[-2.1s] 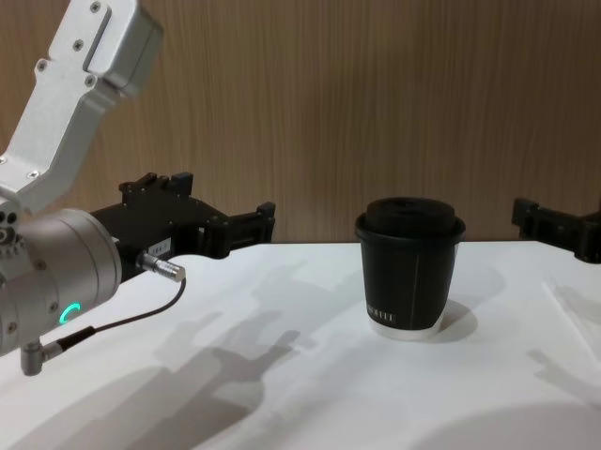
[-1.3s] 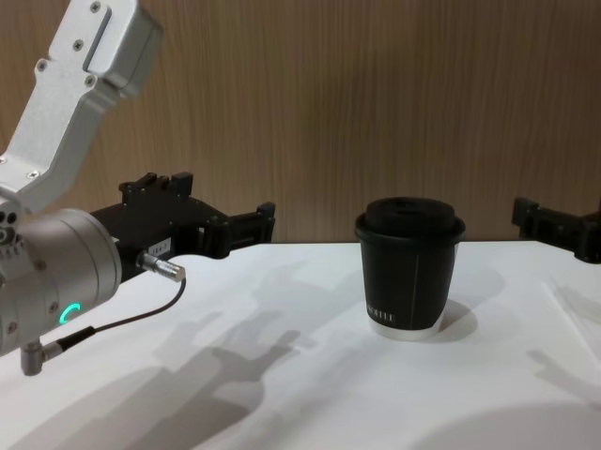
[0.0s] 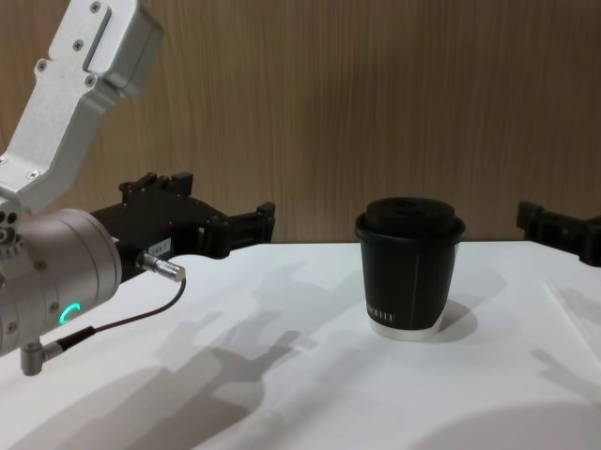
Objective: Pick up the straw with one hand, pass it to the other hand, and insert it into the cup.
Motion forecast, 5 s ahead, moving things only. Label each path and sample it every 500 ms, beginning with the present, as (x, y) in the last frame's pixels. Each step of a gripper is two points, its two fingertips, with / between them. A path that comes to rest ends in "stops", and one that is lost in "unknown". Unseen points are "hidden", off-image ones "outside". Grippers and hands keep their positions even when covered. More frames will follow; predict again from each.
right gripper: (522, 215)/(599, 202) (537, 249)/(599, 235) (544, 280)/(599, 265) (551, 307)/(599, 291) (555, 326)/(599, 310) (555, 336)/(599, 319) (555, 342)/(599, 325) (558, 350)/(599, 333) (561, 349)/(599, 333) (565, 348)/(599, 334) (568, 347)/(599, 334)

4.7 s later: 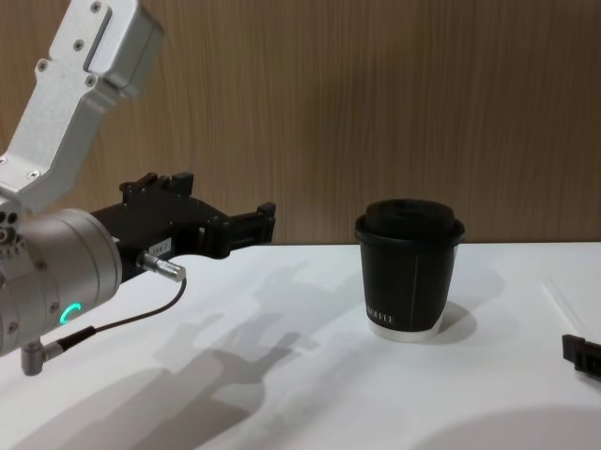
white straw: (578, 328) (578, 328) (578, 328) (578, 328) (574, 328) (566, 327) (560, 327) (561, 323) (563, 272) (564, 220) (557, 171)
right gripper: (566, 347)/(599, 334) (570, 347)/(599, 335) (574, 347)/(599, 336) (579, 346)/(599, 338) (583, 346)/(599, 340) (587, 346)/(599, 342) (592, 346)/(599, 343) (595, 342)/(599, 339) (597, 298)/(599, 294) (599, 254)/(599, 249) (599, 203)/(599, 197)

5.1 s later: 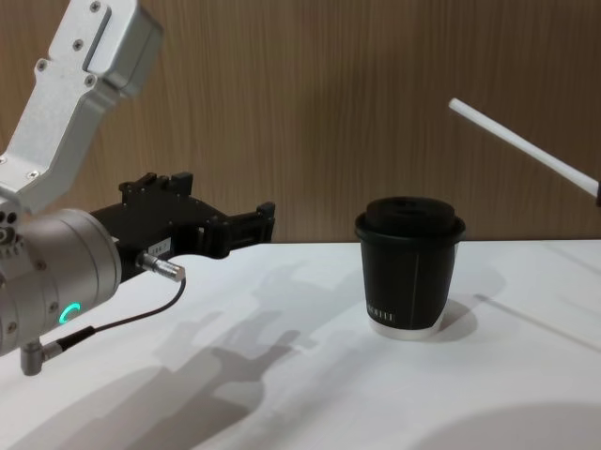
white straw: (554, 164) (522, 130) (494, 105) (480, 95) (475, 91) stops
left gripper: (186, 184)/(269, 216) (186, 184)/(269, 216) (186, 184)/(269, 216) (201, 166)/(284, 197) (233, 117)/(318, 142) (284, 53)/(371, 50) (309, 39)/(393, 24) (334, 93)/(411, 44) (364, 118)/(431, 50) (377, 106)/(433, 27) (390, 94)/(436, 15)
right gripper: (599, 195)/(599, 189) (569, 160)/(573, 154) (538, 133)/(544, 127) (520, 120)/(526, 114) (514, 115)/(519, 109) stops

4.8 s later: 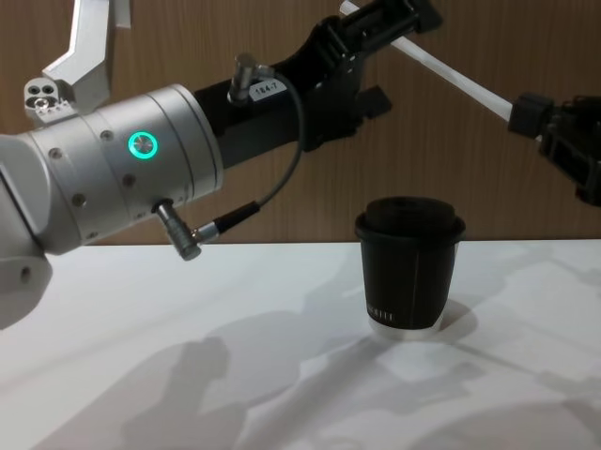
white straw: (474, 91) (474, 91) (474, 91) (474, 92) (473, 97) (471, 101) (472, 102) (475, 108) (470, 90) (444, 69) (412, 56)
left gripper: (385, 98)/(435, 14) (397, 87)/(439, 15) (408, 76)/(443, 17) (416, 63)/(437, 30) (419, 57)/(431, 37) (421, 51)/(426, 44) (422, 51)/(428, 44) (434, 51)/(439, 44) (438, 30)/(442, 24) (416, 11)/(420, 5) (383, 0)/(388, 0)
right gripper: (513, 114)/(518, 108) (513, 114)/(518, 108) (513, 114)/(518, 108) (512, 115)/(519, 107) (506, 118)/(520, 104) (501, 122)/(522, 101) (482, 131)/(531, 92) (477, 139)/(540, 87) stops

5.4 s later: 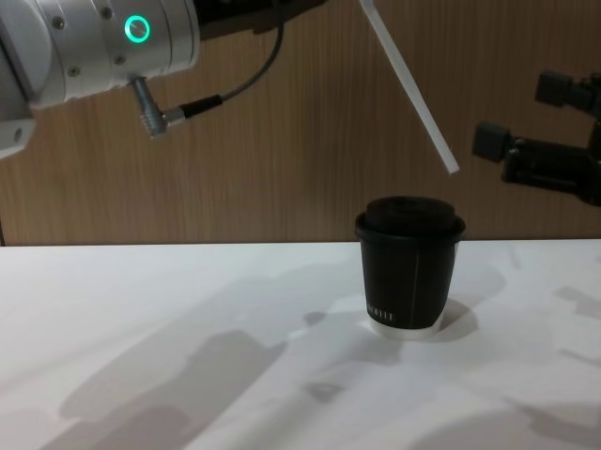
white straw: (391, 49) (379, 53) (373, 62) (375, 74) (371, 83) (370, 88) (376, 93) (380, 97) (374, 85) (372, 75) (374, 79)
left gripper: (363, 0)/(368, 0) (352, 0)/(358, 0) (350, 0)/(355, 0) (354, 1)/(360, 1) (351, 6)/(356, 3) (350, 10)/(356, 7) (360, 17)/(365, 15) (363, 20)/(369, 18) (357, 7)/(363, 6) (355, 0)/(360, 0) (358, 2)/(363, 2)

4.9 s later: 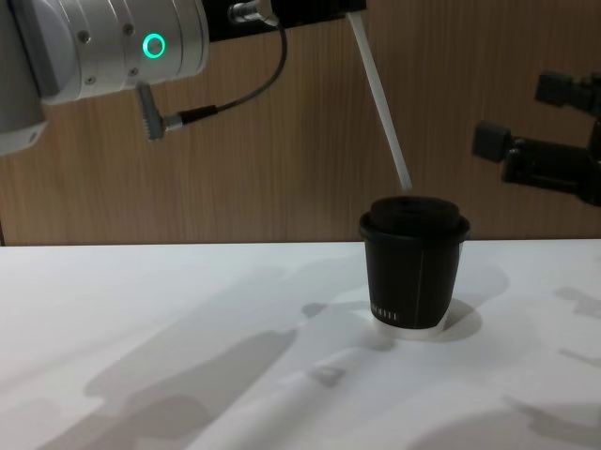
white straw: (373, 77) (376, 88) (380, 101) (384, 120) (395, 135) (408, 165) (411, 182) stops
left gripper: (357, 0)/(362, 0) (361, 10)/(367, 9) (365, 23)/(371, 22) (370, 43)/(376, 42) (379, 60)/(387, 59) (371, 68)/(403, 68) (362, 74)/(422, 68) (356, 79)/(431, 70) (356, 84)/(433, 74) (357, 88)/(435, 77) (358, 89)/(436, 78)
right gripper: (477, 139)/(540, 87) (477, 139)/(540, 87) (477, 139)/(540, 87) (477, 139)/(540, 87) (477, 139)/(540, 87) (477, 139)/(540, 87) (478, 130)/(541, 81) (485, 70)/(549, 43) (495, 0)/(558, 0) (498, 0)/(561, 0) outside

